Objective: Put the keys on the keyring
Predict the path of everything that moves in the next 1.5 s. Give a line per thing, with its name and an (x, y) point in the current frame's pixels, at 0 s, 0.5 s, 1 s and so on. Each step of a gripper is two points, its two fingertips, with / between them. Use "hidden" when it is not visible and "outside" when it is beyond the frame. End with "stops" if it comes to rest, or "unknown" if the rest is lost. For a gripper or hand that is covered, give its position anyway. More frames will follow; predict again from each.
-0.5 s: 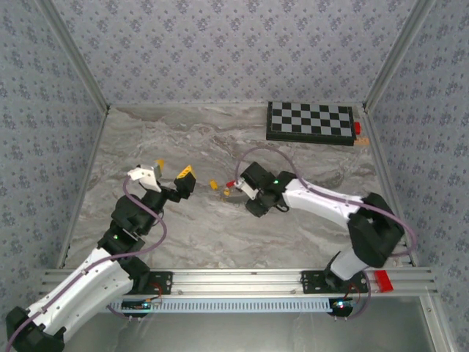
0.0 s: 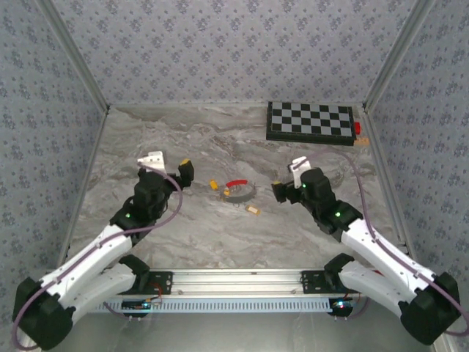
robot's left gripper: (157, 164)/(184, 160) (130, 167)/(156, 158) (115, 177)/(140, 169) (128, 172)/(153, 167)
robot's right gripper: (278, 182)/(304, 172) (322, 174)/(350, 179) (323, 167)/(349, 173) (318, 166)/(343, 169)

